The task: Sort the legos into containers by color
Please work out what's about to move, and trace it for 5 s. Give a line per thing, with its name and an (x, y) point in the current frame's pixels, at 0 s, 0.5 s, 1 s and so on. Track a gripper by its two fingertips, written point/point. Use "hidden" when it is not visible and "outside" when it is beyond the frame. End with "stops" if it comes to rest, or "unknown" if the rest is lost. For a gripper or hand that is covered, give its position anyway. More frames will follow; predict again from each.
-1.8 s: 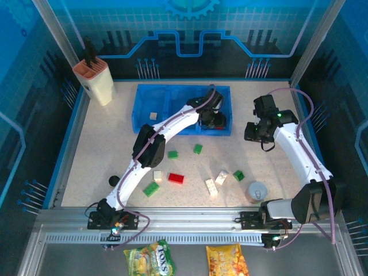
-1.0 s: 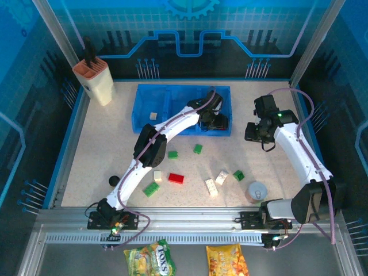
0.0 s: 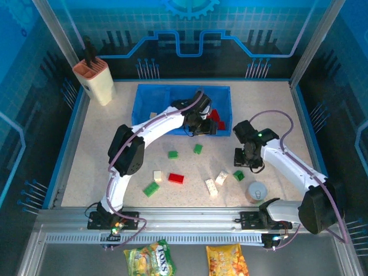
small green lego brick: (239, 175) (239, 175) (239, 175) (239, 175) (239, 175) (239, 174) (237, 171) (235, 171) (234, 171) (233, 167) (221, 152)
robot's left gripper: (205, 134)/(213, 134) (202, 134)/(211, 134) (202, 135)/(210, 135) (202, 135)/(210, 135) (202, 135)/(210, 135) (202, 135)/(210, 135) (201, 135)/(209, 135) (201, 135)/(209, 135) (200, 135)/(208, 135) (196, 133)/(205, 133) (161, 124)/(169, 122)
robot's right gripper: (239, 164)/(248, 165) (239, 172)/(250, 177) (233, 171)/(245, 179) (230, 172)/(239, 179) (232, 172)/(240, 178) (234, 170)/(243, 177) (234, 166)/(242, 173) (232, 165)/(239, 171) (232, 167)/(239, 173) (233, 166)/(238, 171) (223, 148)/(229, 153)

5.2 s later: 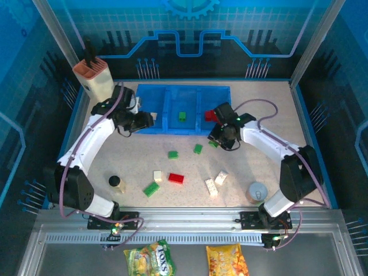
small green lego brick: (214, 143) (192, 128) (182, 119) (182, 122) stops
robot's left gripper: (143, 127)/(152, 124) (128, 136)/(137, 133) (128, 137)/(136, 134) (127, 136)/(135, 133) (127, 135)/(135, 133) (128, 136)/(136, 133) (140, 144)/(150, 142) (147, 167)/(158, 166) (144, 187)/(157, 186) (148, 191)/(160, 190) (148, 194)/(158, 194)
robot's right gripper: (212, 140)/(218, 144) (188, 126)/(195, 129) (179, 117)/(186, 118) (178, 121)/(186, 122) (177, 122)/(186, 123) (178, 117)/(188, 118) (186, 116)/(196, 116) (198, 125)/(208, 126) (202, 128)/(212, 129) stops

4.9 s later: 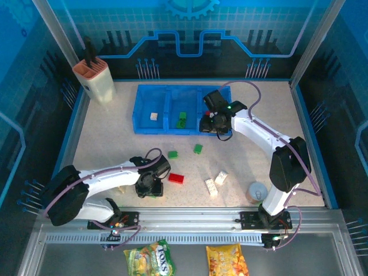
long green lego brick: (153, 190) (155, 190) (159, 183) hidden hidden hidden (189, 116) (190, 116) stops
robot's left gripper: (148, 194)/(158, 194) (151, 192)/(159, 192) (156, 184)/(163, 185) (166, 163)/(173, 164) (175, 132)/(182, 132) (183, 116)/(189, 116) (186, 117)/(192, 116) (187, 116)/(194, 115) (187, 115)/(194, 114) (180, 118)/(187, 117) (168, 138)/(176, 138)
robot's right gripper: (204, 129)/(213, 130) (204, 129)/(214, 130) (205, 129)/(215, 131) (215, 130)/(225, 132) (222, 133)/(233, 135) (228, 136)/(238, 137) (230, 137)/(241, 139) (231, 138)/(242, 140) (231, 139)/(242, 141) (230, 142)/(240, 144) (228, 145)/(239, 146)

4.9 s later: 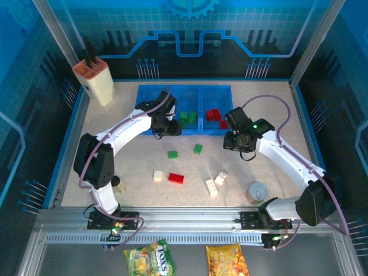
small white lego brick: (158, 176) (158, 176) (158, 176) (158, 176) (158, 176) (156, 175) (154, 157) (152, 136) (149, 115) (149, 107) (150, 107)
robot's left gripper: (170, 134)/(178, 133) (156, 159)/(165, 160) (152, 173)/(163, 174) (152, 178)/(162, 178) (154, 177)/(162, 178) (154, 177)/(161, 177) (149, 162)/(156, 162) (147, 132)/(154, 132) (146, 116)/(153, 116) (145, 108)/(152, 108) (146, 108)/(153, 109)

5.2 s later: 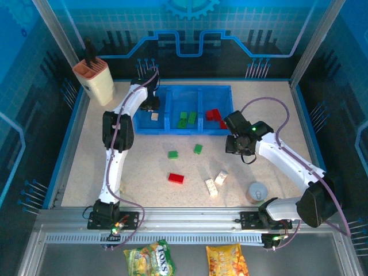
robot's left gripper: (147, 109)/(153, 110) (147, 109)/(154, 109) (146, 107)/(154, 106) (142, 125)/(151, 124) (138, 133)/(146, 132) (136, 139)/(145, 138) (137, 139)/(146, 138) (137, 139)/(146, 138) (136, 138)/(145, 138) (135, 137)/(143, 136) (128, 132)/(137, 130)
robot's right gripper: (231, 148)/(241, 149) (232, 148)/(242, 149) (230, 148)/(241, 149) (223, 152)/(233, 152) (222, 163)/(233, 165) (219, 173)/(229, 177) (216, 178)/(225, 181) (217, 174)/(225, 177) (218, 173)/(225, 175) (209, 163)/(216, 164) (180, 146)/(187, 146)

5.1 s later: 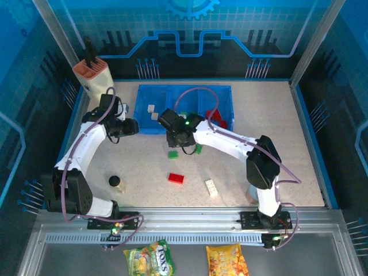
robot's right gripper: (174, 142)/(181, 141) (153, 125)/(161, 124) (150, 122)/(157, 122) (150, 125)/(157, 124) (149, 125)/(157, 124) (148, 124)/(158, 122) (155, 134)/(164, 131) (168, 157)/(175, 150) (172, 176)/(177, 165) (176, 186)/(180, 174) (178, 183)/(181, 175)

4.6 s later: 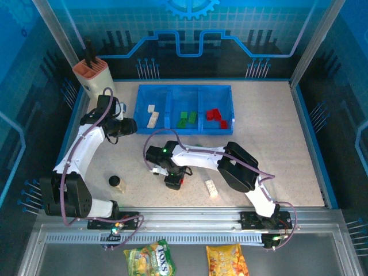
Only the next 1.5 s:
robot's right gripper: (177, 186)/(181, 175) (178, 183)/(180, 175) (178, 181)/(180, 176) (181, 176)/(183, 171)

